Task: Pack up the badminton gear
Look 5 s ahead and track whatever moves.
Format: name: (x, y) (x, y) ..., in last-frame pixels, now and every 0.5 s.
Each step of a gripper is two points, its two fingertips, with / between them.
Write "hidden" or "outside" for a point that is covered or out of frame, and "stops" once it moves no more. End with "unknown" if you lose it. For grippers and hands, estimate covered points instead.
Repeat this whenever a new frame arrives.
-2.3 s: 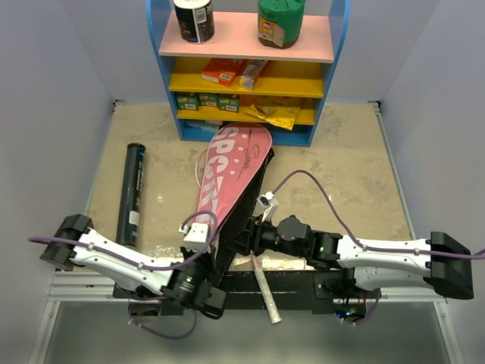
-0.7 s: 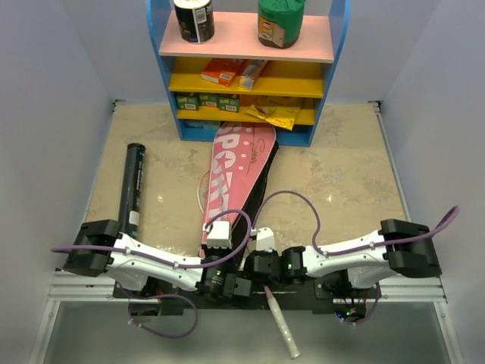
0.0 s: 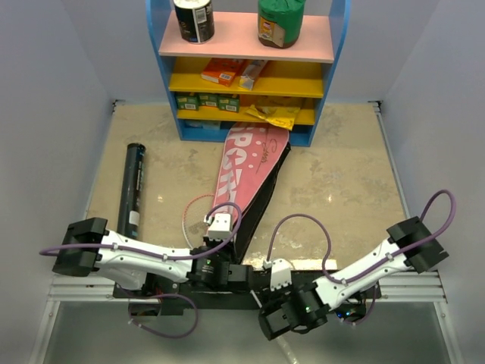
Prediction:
pink-framed badminton racket: (244, 276) (244, 276) (243, 278) (243, 275) (258, 292) (282, 295) (282, 279) (273, 264) (280, 267) (281, 270) (283, 271)
robot's left gripper: (230, 236)/(231, 236) (221, 226)/(222, 226) (222, 222)/(223, 223) (221, 218)/(222, 219) (218, 214)/(219, 214) (207, 208)/(208, 208) (209, 211)/(209, 211) (217, 222)/(218, 222) (215, 221)/(216, 221) (215, 220)/(216, 220) (212, 216)/(213, 216)
robot's right gripper: (265, 310)/(278, 305) (250, 287)/(264, 282) (240, 277)/(253, 270) (240, 270)/(240, 270) (265, 299)/(266, 298) (298, 312)/(298, 312) (294, 293)/(295, 293) (273, 271)/(273, 271) (278, 274)/(278, 273) (286, 281)/(286, 281) (286, 284)/(287, 284)

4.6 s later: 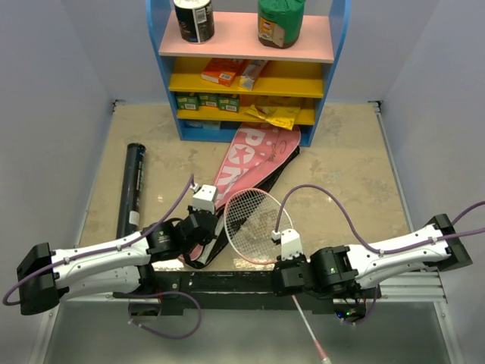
pink racket bag: (242, 187) (242, 183) (242, 180) (242, 180) (243, 183) (244, 189) (245, 196) (245, 198) stops
pink-framed badminton racket: (279, 271) (285, 271) (287, 275) (277, 270) (271, 253) (270, 232) (266, 211) (265, 207) (266, 207) (264, 206) (258, 202)
white-handled badminton racket: (242, 189) (240, 186) (240, 183) (240, 183) (242, 186) (244, 193) (245, 201) (247, 205) stops
robot's left gripper: (215, 219)/(216, 219) (209, 214)/(209, 214) (204, 205)/(205, 205) (208, 205)/(208, 205) (217, 215)/(218, 215) (224, 228)/(225, 229) (237, 247)/(238, 248) (242, 250)/(243, 250) (245, 249)/(246, 249) (245, 249)/(246, 250) (248, 253)/(248, 253)
robot's right gripper: (285, 282)/(285, 282) (289, 283)/(289, 283) (293, 286)/(293, 286) (278, 276)/(278, 276) (268, 243)/(268, 243) (264, 204)/(264, 204) (262, 187)/(263, 187) (263, 195)/(278, 194) (270, 247)/(281, 243) (271, 252)/(273, 252) (263, 241)/(267, 241)

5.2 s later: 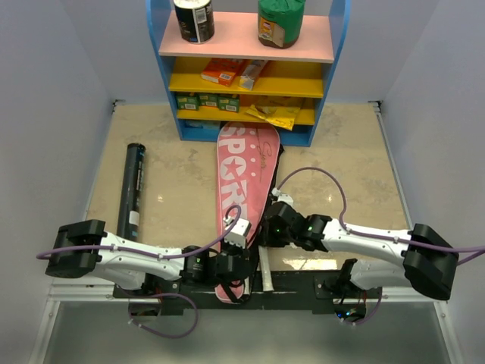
pink-framed badminton racket: (256, 200) (252, 201) (250, 202) (250, 205) (250, 205) (248, 206) (243, 205) (239, 204) hidden hidden hidden
robot's left gripper: (248, 252)/(249, 253) (245, 252)/(246, 252) (245, 253)/(246, 253) (245, 255)/(246, 255) (245, 255)/(246, 255) (244, 257)/(245, 257) (237, 255)/(237, 255) (232, 252)/(233, 252) (235, 249)/(236, 249) stops
robot's right gripper: (259, 240)/(263, 240) (245, 240)/(254, 241) (250, 238)/(261, 239) (258, 259)/(265, 259) (252, 263)/(257, 263) (246, 268)/(249, 268) (233, 265)/(237, 265) (229, 262)/(232, 262) (228, 262)/(231, 262) (226, 263)/(230, 263) (237, 258)/(246, 259)

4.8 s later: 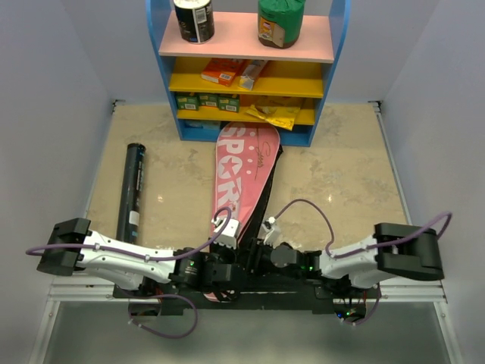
pink racket bag: (242, 201) (242, 204) (242, 211) (243, 218) (242, 219) (251, 218) (276, 214) (285, 207) (279, 198) (269, 196) (266, 196)
robot's left gripper: (237, 248)/(238, 248) (235, 252)/(236, 252) (236, 268)/(237, 268) (237, 277)/(238, 277) (237, 279)/(237, 280) (237, 280)/(238, 280) (240, 276)/(241, 276) (232, 238)/(233, 239) (221, 213)/(225, 214) (217, 203)/(237, 209) (231, 202)/(250, 208)
robot's right gripper: (228, 263)/(235, 263) (257, 248)/(273, 251) (276, 204)/(293, 213) (278, 192)/(293, 200) (267, 176)/(278, 183) (268, 181)/(268, 181) (308, 185)/(308, 185) (334, 207)/(334, 207) (321, 203)/(321, 203) (303, 200)/(308, 206) (311, 195)/(321, 203)

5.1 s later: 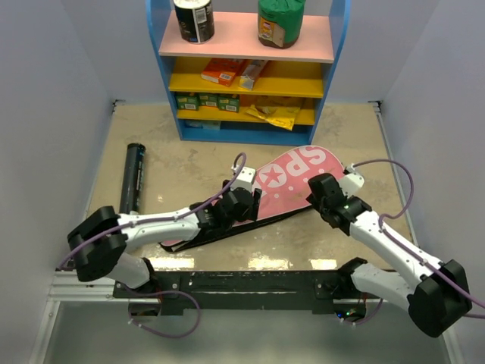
pink racket bag: (265, 196) (264, 196) (264, 193) (262, 186) (250, 183) stops
black shuttlecock tube: (131, 196) (131, 196) (131, 196) (131, 196) (125, 196) (114, 197) (111, 197) (118, 197) stops
robot's left gripper: (238, 198)/(257, 204) (237, 206)/(246, 209) (237, 208)/(238, 208) (234, 192)/(234, 192) (216, 185)/(217, 184) (210, 188)/(214, 188) (211, 194)/(217, 193) (212, 194)/(218, 193) (212, 194)/(218, 194) (212, 194)/(218, 194) (217, 201)/(218, 201)
robot's right gripper: (314, 196)/(325, 204) (315, 180)/(326, 185) (305, 178)/(314, 182) (308, 185)/(317, 191) (314, 192)/(324, 198) (302, 210)/(311, 212) (300, 215)/(308, 218) (298, 211)/(304, 214) (302, 211)/(307, 213) (305, 212)/(305, 212) (302, 211)/(302, 211)

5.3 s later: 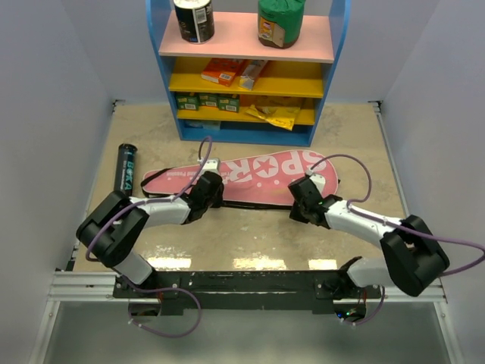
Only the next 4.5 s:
pink racket bag: (250, 180) (251, 179) (250, 179) (268, 176) (296, 170) (303, 172) (304, 172) (308, 174) (316, 174) (322, 177)
robot's left gripper: (222, 197)/(222, 197) (226, 197)/(226, 197) (228, 199)/(230, 199) (206, 193)/(219, 193) (192, 198)/(206, 198) (189, 171)/(202, 168) (190, 168)/(202, 165) (205, 169)/(206, 169) (214, 189)/(215, 189) (224, 209)/(225, 209)
robot's right gripper: (294, 215)/(294, 215) (250, 210)/(250, 210) (241, 211)/(241, 211) (270, 205)/(270, 205) (308, 191)/(308, 191) (309, 203)/(309, 203) (307, 203)/(307, 203) (306, 204)/(306, 204) (298, 204)/(298, 204) (259, 224)/(259, 224)

